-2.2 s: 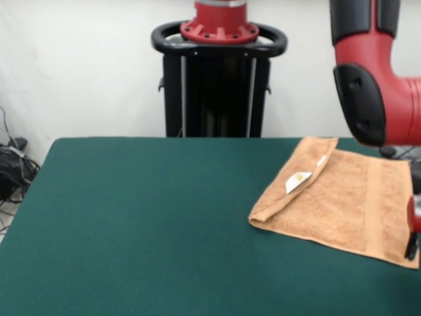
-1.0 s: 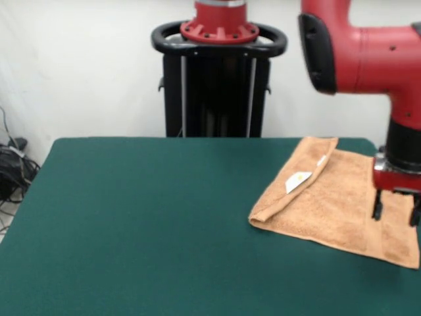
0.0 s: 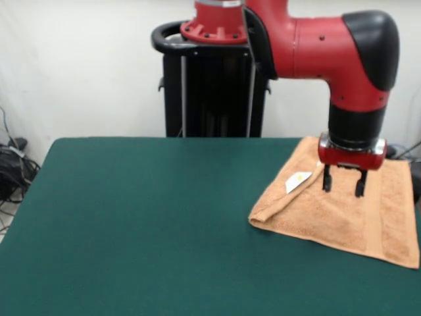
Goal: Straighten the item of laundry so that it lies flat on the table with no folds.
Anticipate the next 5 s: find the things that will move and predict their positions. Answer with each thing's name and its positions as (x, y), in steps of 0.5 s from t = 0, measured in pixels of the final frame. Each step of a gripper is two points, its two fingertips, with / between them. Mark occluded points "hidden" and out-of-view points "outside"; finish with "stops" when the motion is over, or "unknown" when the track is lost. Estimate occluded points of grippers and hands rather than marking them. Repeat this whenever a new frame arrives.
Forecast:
gripper: (361, 196)/(337, 193) (360, 196)/(336, 193) (346, 198)/(323, 197) (324, 201)/(300, 199) (318, 201)/(295, 199) (326, 198)/(304, 197) (321, 199)/(300, 199) (311, 197)/(289, 196) (315, 199)/(293, 199) (318, 202)/(296, 202) (312, 199)/(290, 199)

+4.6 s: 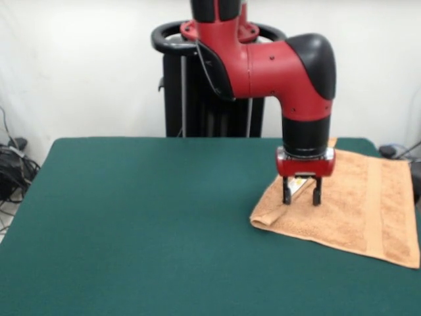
gripper: (317, 202)/(296, 202) (304, 200)/(282, 200) (291, 200)/(270, 201) (290, 199)/(269, 200) (274, 176)/(253, 177) (263, 147)/(242, 148) (288, 141)/(266, 143) (330, 133)/(310, 135) (341, 138)/(341, 138) (371, 145)/(371, 145) (378, 159)/(378, 159)

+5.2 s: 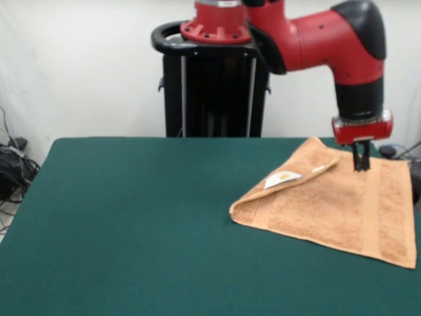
orange towel: (336, 201) (336, 201) (335, 201) (324, 201) (316, 201) (313, 201) (305, 199) (299, 196) (297, 196) stops
gripper: (370, 166)/(370, 166) (353, 178)/(353, 178) (351, 179)/(351, 179) (340, 178)/(340, 178) (326, 177)/(326, 177) (323, 176)/(323, 176) (313, 175)/(313, 175) (291, 170)/(291, 170) (280, 163)/(280, 163) (262, 159)/(262, 159) (254, 158)/(254, 158)

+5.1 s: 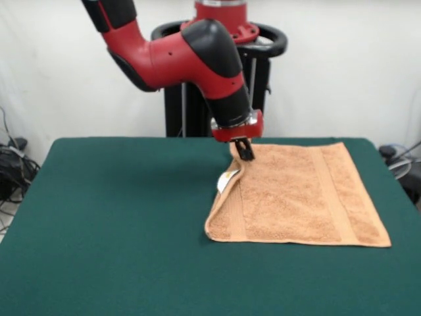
gripper: (253, 157)/(253, 157) (246, 156)/(246, 156) (224, 153)/(224, 153) (209, 156)/(209, 156) (211, 151)/(211, 151) (218, 146)/(218, 146) (251, 146)/(251, 146) (278, 151)/(278, 151) (270, 148)/(270, 148) (257, 140)/(257, 140) (238, 135)/(238, 135)

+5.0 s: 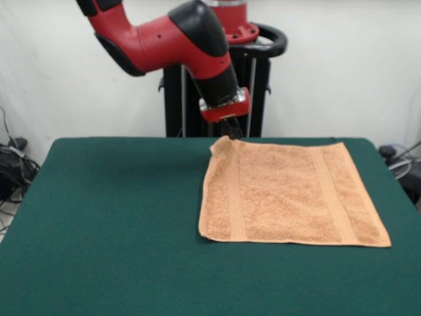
gripper: (243, 136)/(243, 136) (218, 129)/(218, 129) (252, 135)/(252, 135) (280, 144)/(280, 144) (279, 146)/(279, 146) stops

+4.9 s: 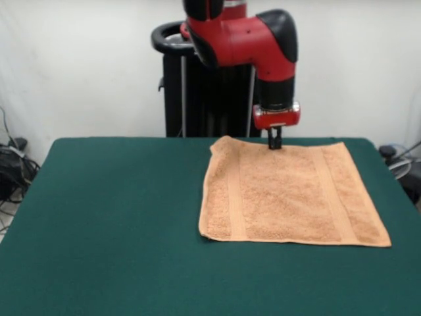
gripper: (278, 147)/(278, 147) (278, 148)/(278, 148) (279, 147)/(279, 147) (285, 144)/(285, 144) (300, 130)/(300, 130) (285, 129)/(285, 129) (258, 128)/(258, 128) (253, 126)/(253, 126) (254, 125)/(254, 125) (247, 136)/(247, 136) (235, 156)/(235, 156)

